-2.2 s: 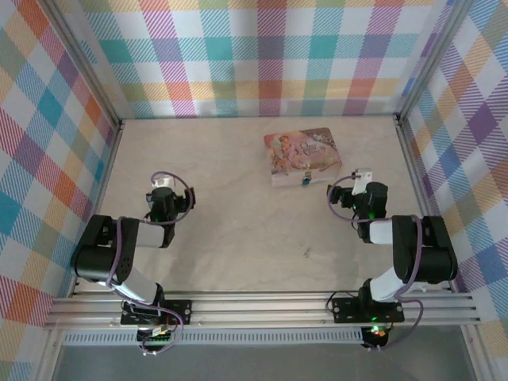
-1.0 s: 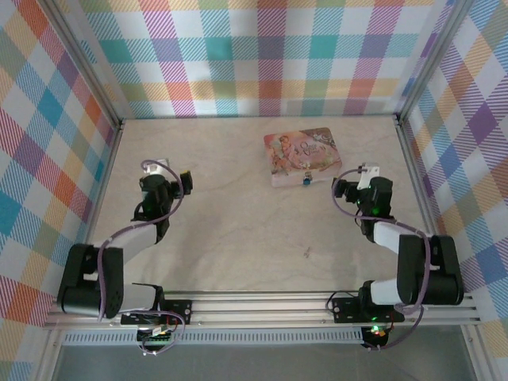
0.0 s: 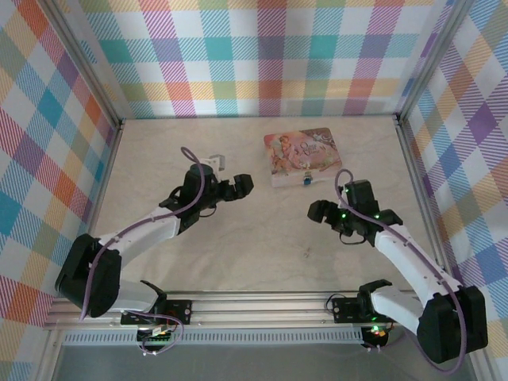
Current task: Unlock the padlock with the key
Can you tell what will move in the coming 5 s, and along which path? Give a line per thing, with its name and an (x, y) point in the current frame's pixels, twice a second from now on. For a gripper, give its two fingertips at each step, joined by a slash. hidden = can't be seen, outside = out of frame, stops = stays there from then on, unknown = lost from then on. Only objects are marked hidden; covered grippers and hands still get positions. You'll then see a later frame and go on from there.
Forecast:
robot's right gripper: (311, 213)/(330, 222) (305, 247)/(318, 253) (307, 252)/(315, 255) (300, 247)/(308, 249) (302, 250)/(310, 252) (307, 251)/(310, 252) (306, 250)/(306, 250) (303, 251)/(310, 252) (301, 255)/(308, 256) (305, 255)/(305, 255) (300, 238)/(300, 238)

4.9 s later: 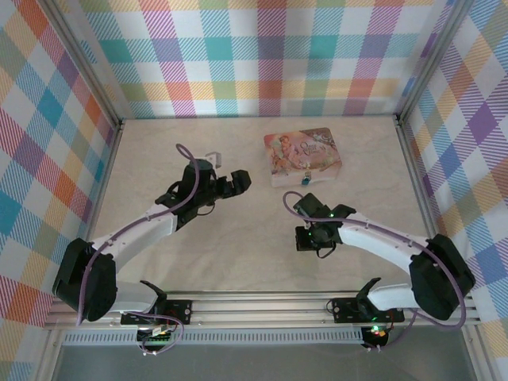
small silver key: hidden hidden hidden (256, 178) (256, 178) (256, 178) (257, 177) (259, 176) (251, 156) (256, 157) (256, 156)
robot's left gripper: (224, 183)/(246, 177) (243, 182)/(250, 163) (256, 182)/(253, 161) (259, 179)/(256, 161) (259, 177)/(256, 165) (258, 175)/(257, 168) (257, 175)/(257, 172) (257, 174)/(257, 173) (251, 148)/(251, 148) (258, 148)/(258, 147) (258, 148)/(258, 148)
robot's right gripper: (303, 245)/(303, 245) (284, 201)/(284, 201) (264, 170)/(264, 170) (257, 170)/(257, 170) (256, 171)/(257, 171) (258, 171)/(258, 171) (259, 172)/(259, 172) (262, 175)/(265, 175) (271, 168)/(277, 167) (263, 163)/(265, 163) (259, 160)/(260, 160)

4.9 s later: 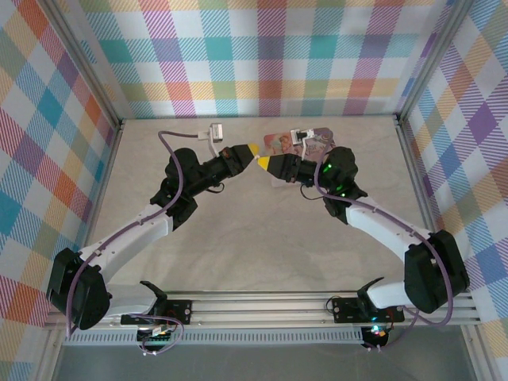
small silver key: (256, 156) (256, 156) (256, 156) (260, 162) (279, 176) hidden hidden hidden hidden hidden (281, 183)
small blue padlock: hidden hidden hidden hidden hidden (306, 179) (305, 181) (302, 184) (283, 198) (259, 199) (253, 197)
pink illustrated tin box: (302, 157) (302, 157) (302, 157) (302, 157) (302, 157) (302, 157) (301, 158) (298, 162) (282, 174) (267, 176) (264, 175)
robot's left gripper: (258, 148)/(258, 148) (258, 148)/(258, 148) (258, 148)/(258, 148) (254, 151)/(258, 149) (260, 145)/(273, 142) (297, 151)/(312, 152) (303, 162)/(319, 164) (299, 167)/(314, 171) (274, 184)/(290, 189) (249, 180)/(265, 182) (237, 181)/(257, 183)
robot's right gripper: (260, 160)/(261, 160) (257, 159)/(258, 159) (255, 160)/(256, 161) (260, 165)/(261, 165) (304, 186)/(305, 186) (337, 203)/(337, 204) (339, 206)/(340, 206) (339, 207)/(339, 207) (328, 203)/(328, 203) (320, 202)/(320, 202) (296, 197)/(296, 197)

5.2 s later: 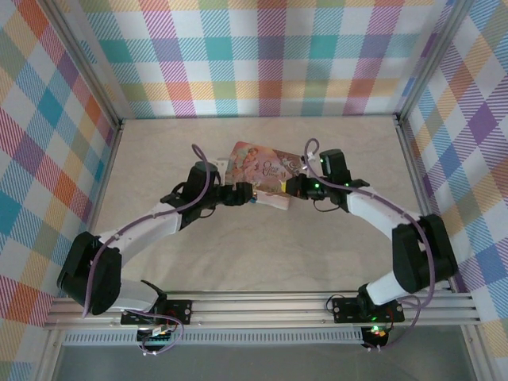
small silver key: (281, 183) (274, 175) (274, 175) (274, 175) (274, 175) (274, 175) (274, 175) (275, 175) (275, 193) (276, 210) (273, 209)
robot's left gripper: (230, 187)/(250, 188) (224, 198)/(245, 200) (238, 201)/(252, 203) (244, 201)/(257, 203) (249, 198)/(259, 200) (251, 198)/(259, 199) (254, 198)/(261, 199) (255, 198)/(259, 198) (256, 196)/(260, 196) stops
robot's right gripper: (284, 187)/(284, 188) (275, 179)/(275, 179) (274, 180)/(275, 180) (274, 180)/(275, 180) (274, 180)/(274, 180) (274, 180)/(274, 180) (274, 180)/(275, 180) (276, 179)/(276, 179) (284, 192)/(284, 192) (278, 217)/(279, 217) (272, 215)/(272, 215)

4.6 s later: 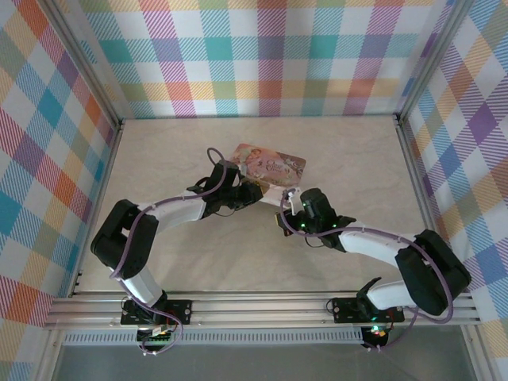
small silver key: (276, 214) (272, 208) (269, 205) (269, 207) (269, 207) (268, 206) (267, 204) (266, 203) (264, 200) stops
robot's right gripper: (277, 216)/(277, 216) (272, 214)/(272, 214) (270, 207)/(270, 207) (269, 207)/(269, 207) (271, 211)/(271, 211) (269, 210)/(269, 210) (267, 207)/(268, 207) (267, 207)/(267, 207) (265, 201)/(265, 201) stops

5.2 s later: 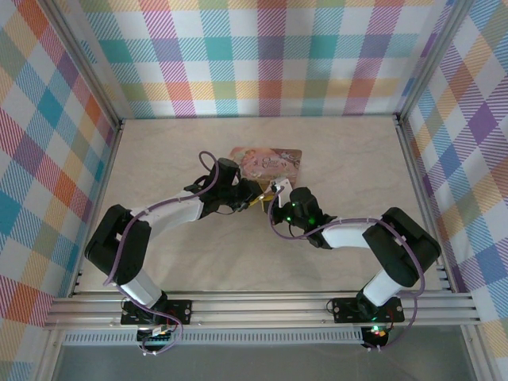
small silver key: (263, 198) (266, 207) (268, 214) (264, 214) stops
small blue padlock: (261, 196) (265, 203) (264, 209) (261, 208) stops
robot's left gripper: (259, 198)/(263, 194) (263, 205)/(266, 202) (257, 210)/(264, 203) (246, 211)/(253, 202) (251, 210)/(255, 201) (254, 211)/(258, 204) (256, 208)/(258, 204) stops
robot's right gripper: (263, 201)/(263, 200) (266, 209)/(266, 209) (268, 217)/(268, 217) (265, 218)/(265, 218) (262, 217)/(262, 217) (260, 216)/(260, 216) (260, 215)/(260, 215) (258, 213)/(262, 214) (265, 206)/(279, 205) (272, 194)/(297, 179) (267, 212)/(281, 188)

